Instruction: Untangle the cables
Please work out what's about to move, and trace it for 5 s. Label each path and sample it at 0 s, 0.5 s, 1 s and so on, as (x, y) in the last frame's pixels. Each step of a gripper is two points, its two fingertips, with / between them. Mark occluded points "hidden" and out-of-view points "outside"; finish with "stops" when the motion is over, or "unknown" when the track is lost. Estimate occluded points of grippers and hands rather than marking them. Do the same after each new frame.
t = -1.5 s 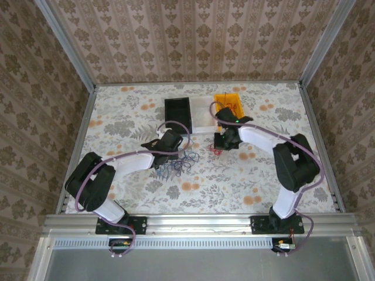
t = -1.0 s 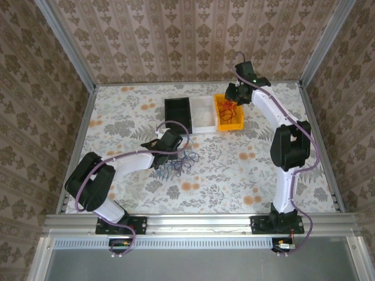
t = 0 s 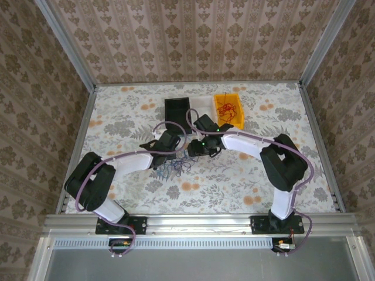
blue cable: (189, 152) (188, 139) (187, 125) (190, 115) (197, 110) (201, 104) (199, 101) (202, 111) (203, 115) stops
robot's left gripper: (165, 150)/(165, 150) (165, 152)/(165, 151) (143, 151)/(158, 146) (143, 153)/(158, 149) (150, 156)/(165, 153) (150, 156)/(165, 152) (150, 155)/(165, 152) (149, 155)/(164, 152) (147, 155)/(162, 151) (134, 160)/(148, 152) (112, 175)/(124, 162)
robot's right gripper: (191, 153)/(200, 152) (185, 148)/(189, 147) (188, 133)/(188, 132) (198, 93)/(199, 93) (209, 67)/(209, 67) (204, 87)/(204, 87) (203, 102)/(204, 102) (208, 113)/(208, 113) (201, 102)/(208, 103) (184, 121)/(193, 119) (157, 174)/(165, 167)

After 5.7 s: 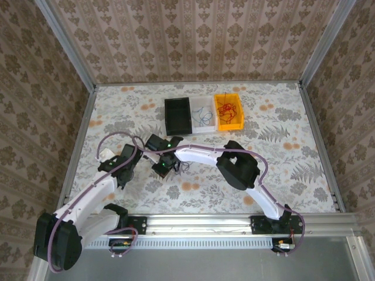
blue cable: (168, 167) (155, 140) (169, 138) (180, 137) (186, 133) (192, 126) (200, 116) (207, 106) (224, 96) (221, 96) (200, 100)
purple cable: (183, 160) (160, 142) (173, 142) (183, 147) (185, 152) (186, 153) (189, 153) (191, 153) (184, 159) (177, 163) (175, 163)
purple cable: (179, 166) (159, 144) (172, 144) (181, 148) (183, 153) (185, 154) (187, 154) (189, 154) (182, 160) (175, 163) (173, 163)
robot's left gripper: (110, 174)/(122, 162) (122, 164)/(135, 153) (151, 148)/(166, 145) (176, 138)/(188, 140) (179, 132)/(183, 133) (166, 149)/(170, 149) (166, 154)/(172, 153) (189, 138)/(201, 142) (188, 149)/(190, 149) (173, 153)/(173, 153) (170, 145)/(171, 145)
robot's right gripper: (160, 173)/(160, 172) (152, 135)/(152, 135) (160, 123)/(160, 123) (170, 127)/(170, 127) (190, 120)/(191, 120) (210, 103)/(211, 103) (218, 91)/(218, 91) (214, 92)/(214, 92) (225, 89)/(226, 89) (234, 72)/(234, 72) (210, 76)/(210, 76)

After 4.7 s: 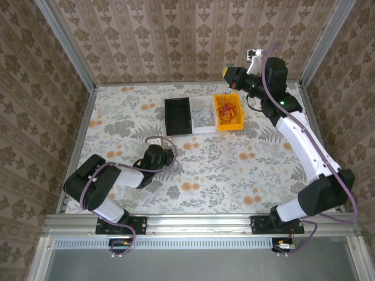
blue cable: (214, 98) (201, 103) (202, 111) (202, 115) stops
purple cable: (174, 164) (175, 162) (176, 162) (177, 162) (178, 162) (180, 162) (184, 163) stops
purple cable: (172, 164) (173, 162) (174, 162) (176, 162) (176, 162) (178, 162) (183, 163) (185, 163) (184, 164) stops
robot's left gripper: (170, 151)/(171, 151) (169, 143)/(170, 143) (170, 145)/(170, 145) (172, 144)/(172, 144) (173, 143)/(173, 143) (174, 143)/(175, 143) (185, 140)/(187, 140) (181, 141)/(194, 143) (149, 137)/(167, 134) (145, 154)/(162, 149) (156, 155)/(172, 153)
robot's right gripper: (224, 71)/(224, 71) (205, 84)/(205, 84) (200, 100)/(200, 100) (199, 106)/(199, 107) (198, 111)/(201, 112) (199, 103)/(206, 103) (208, 128)/(216, 128) (217, 137)/(225, 137) (205, 144)/(213, 143) (180, 153)/(188, 151) (182, 156)/(186, 154)

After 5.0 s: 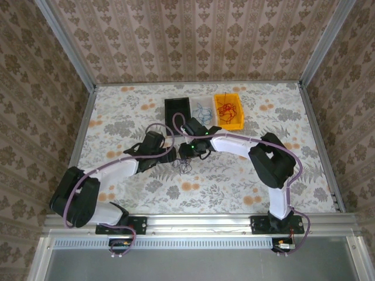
purple cable: (183, 164) (185, 164) (185, 163) (186, 161) (186, 161) (194, 151) (219, 140) (215, 130) (202, 119) (189, 109) (186, 109)
purple cable: (182, 165) (184, 165) (184, 165) (185, 164) (185, 164) (173, 155) (157, 148) (156, 148) (159, 150) stops
robot's left gripper: (156, 155)/(172, 153) (167, 156)/(179, 156) (169, 156)/(177, 156) (168, 152)/(179, 152) (185, 155)/(189, 156) (166, 157)/(166, 157) (138, 160)/(138, 160) (137, 164)/(137, 164) (158, 153)/(158, 153) stops
robot's right gripper: (182, 156)/(186, 154) (189, 155)/(193, 154) (188, 153)/(193, 152) (191, 150)/(192, 150) (194, 150)/(194, 150) (229, 135)/(230, 136) (254, 124)/(255, 124) (255, 86)/(256, 86) (242, 40)/(242, 40) (190, 34)/(190, 34) (187, 16)/(188, 16)

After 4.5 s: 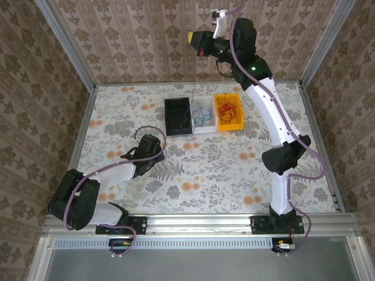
purple cable: (189, 109) (186, 109) (183, 108) (180, 109) (179, 115) (178, 120) stops
purple cable: (162, 152) (161, 150) (160, 149) (160, 147) (159, 142) (160, 135) (176, 117) stops
robot's left gripper: (158, 153)/(158, 152) (158, 152)/(158, 152) (158, 152)/(158, 152) (153, 146)/(153, 145) (152, 145)/(152, 145) (153, 134)/(154, 134) (173, 112)/(173, 112) (170, 107)/(179, 105) (154, 114)/(169, 110) (88, 154)/(108, 143) (97, 143)/(117, 137)
robot's right gripper: (190, 34)/(191, 34) (188, 16)/(188, 16) (176, 40)/(176, 40) (180, 94)/(180, 94) (178, 98)/(179, 98) (176, 103)/(185, 103) (208, 93)/(218, 93) (227, 110)/(238, 111) (254, 116)/(268, 119) (256, 134)/(277, 136) (253, 129)/(273, 131)

